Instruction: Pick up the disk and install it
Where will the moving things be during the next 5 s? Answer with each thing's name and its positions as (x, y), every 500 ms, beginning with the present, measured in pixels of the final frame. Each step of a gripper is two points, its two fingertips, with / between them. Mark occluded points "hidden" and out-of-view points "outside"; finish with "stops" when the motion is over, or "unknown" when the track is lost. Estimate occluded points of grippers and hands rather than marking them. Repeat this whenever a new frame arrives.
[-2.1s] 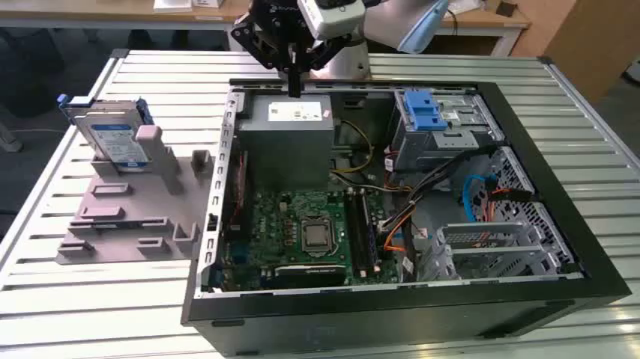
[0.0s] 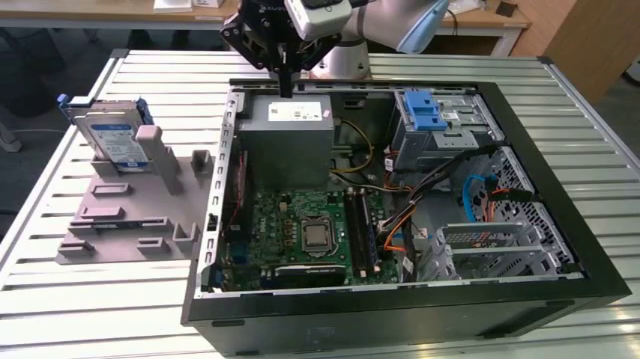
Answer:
gripper: (292, 97)/(292, 97) (291, 97)/(291, 97) (289, 97)/(289, 97) (287, 97)/(287, 97) (285, 97)/(284, 97) (283, 98)/(282, 98) (281, 98)/(280, 98) (278, 98)/(278, 98) (275, 98)/(275, 98) (267, 98)/(266, 98) (261, 99)/(261, 99)

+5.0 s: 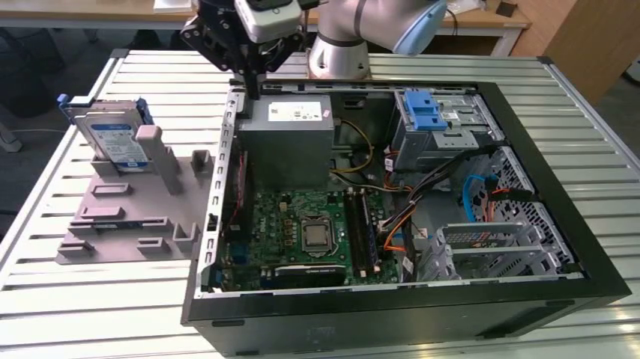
gripper: (261, 99)/(261, 99) (259, 99)/(258, 99) (254, 99)/(253, 99) (248, 98)/(248, 98) (243, 97)/(243, 97) (239, 97)/(239, 97) (235, 96)/(234, 96) (230, 95)/(230, 95) (226, 95)/(225, 95) (222, 94)/(221, 94) (218, 94)/(217, 94)

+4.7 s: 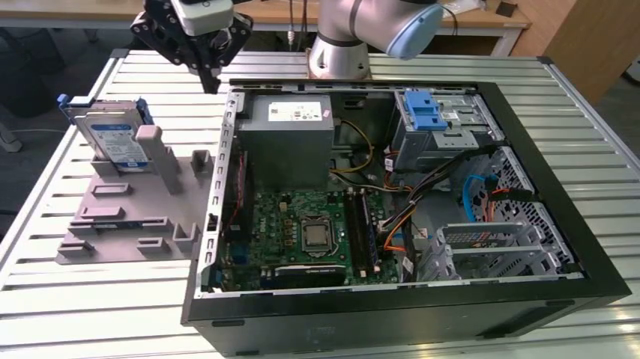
gripper: (220, 94)/(220, 94) (216, 94)/(216, 94) (212, 93)/(212, 93) (209, 93)/(208, 93) (205, 93)/(204, 93) (201, 93)/(201, 93) (197, 93)/(196, 93) (193, 92)/(192, 92) (189, 92)/(189, 92) stops

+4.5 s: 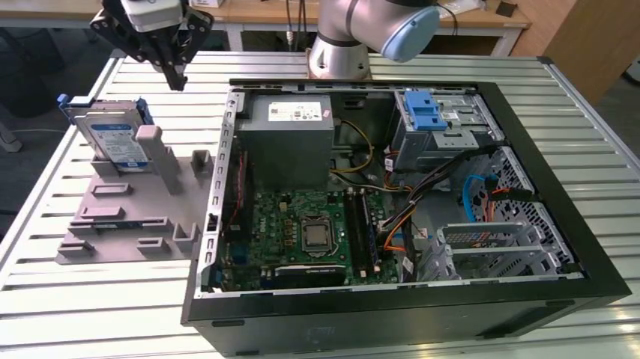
gripper: (187, 91)/(186, 91) (185, 91)/(184, 91) (182, 90)/(182, 90) (180, 89)/(179, 89) (177, 87)/(177, 87) (175, 86)/(174, 86) (172, 86)/(172, 86) (168, 85)/(167, 85) (165, 85)/(164, 85) (162, 84)/(162, 84) (160, 83)/(159, 83)

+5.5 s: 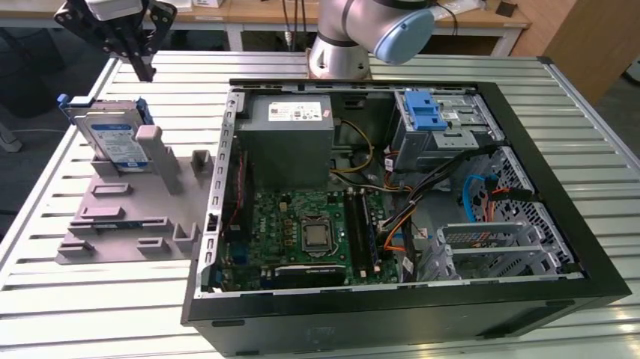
gripper: (156, 83)/(155, 83) (153, 83)/(152, 83) (150, 83)/(149, 83) (146, 83)/(146, 83) (143, 83)/(143, 83) (141, 83)/(140, 83) (138, 83)/(138, 83) (134, 83)/(134, 83) (129, 84)/(128, 84) (124, 84)/(124, 84) (119, 84)/(119, 84)

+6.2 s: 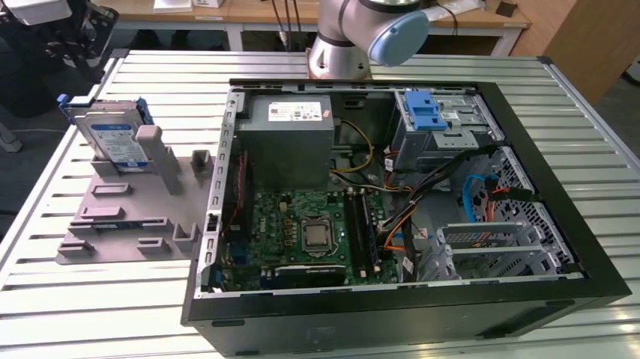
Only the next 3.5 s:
gripper: (105, 86)/(104, 86) (97, 86)/(97, 86) (88, 87)/(87, 87) (80, 87)/(79, 87) stops

